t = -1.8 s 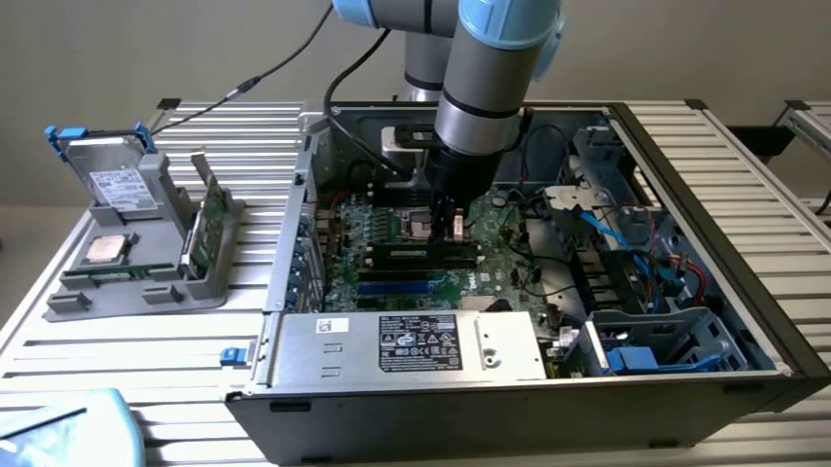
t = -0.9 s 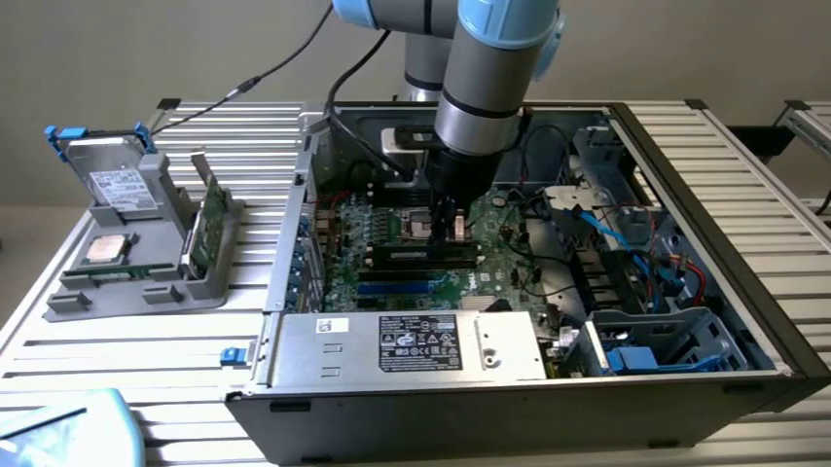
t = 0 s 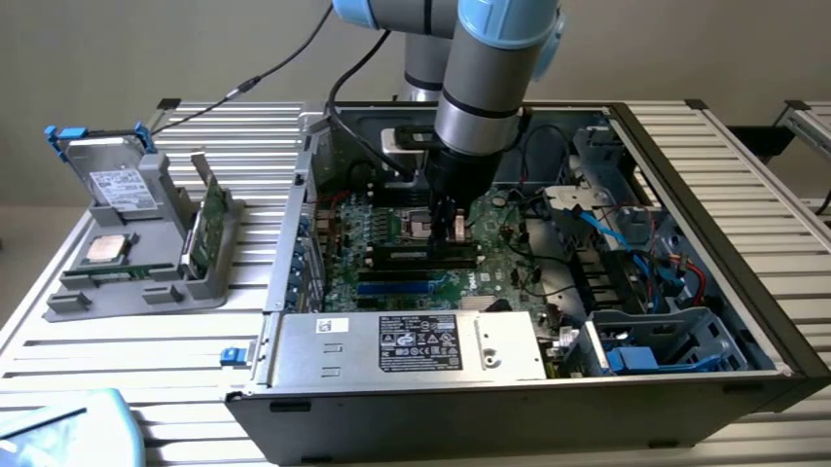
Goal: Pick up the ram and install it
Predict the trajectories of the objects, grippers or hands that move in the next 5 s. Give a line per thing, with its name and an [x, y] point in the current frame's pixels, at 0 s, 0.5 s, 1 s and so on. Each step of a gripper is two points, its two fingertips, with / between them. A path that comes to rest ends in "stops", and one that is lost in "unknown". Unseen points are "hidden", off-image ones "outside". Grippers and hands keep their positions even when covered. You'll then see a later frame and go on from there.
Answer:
gripper: [435, 253]/[435, 255] [435, 252]/[435, 255] [435, 253]/[435, 255] [434, 253]/[435, 256] [434, 254]/[435, 256] [434, 254]/[435, 256] [434, 254]/[435, 256] [434, 252]/[435, 258] [433, 246]/[436, 264] [432, 237]/[437, 258] [429, 229]/[434, 249]

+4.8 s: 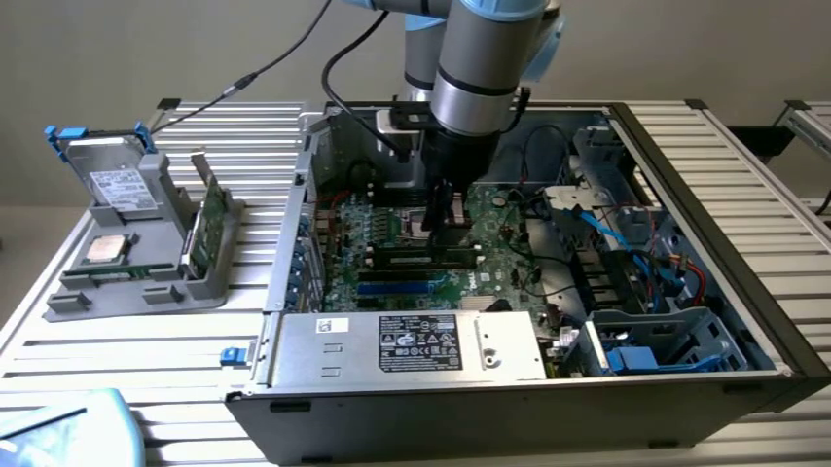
gripper: [431, 232]/[435, 252] [429, 228]/[433, 248] [430, 233]/[432, 244] [431, 238]/[431, 239] [431, 238]/[431, 239] [431, 238]/[431, 239] [439, 239]/[439, 240] [451, 240]/[451, 241] stops

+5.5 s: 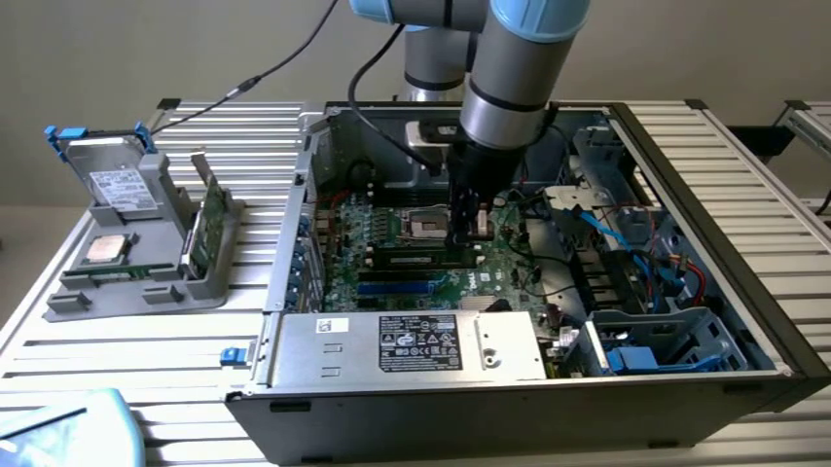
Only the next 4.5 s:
gripper: [454, 247]/[454, 248] [453, 249]/[453, 249] [453, 249]/[453, 249] [453, 247]/[453, 247] [448, 245]/[448, 245] [438, 244]/[438, 245] [429, 244]/[429, 244] [423, 245]/[424, 245] stops

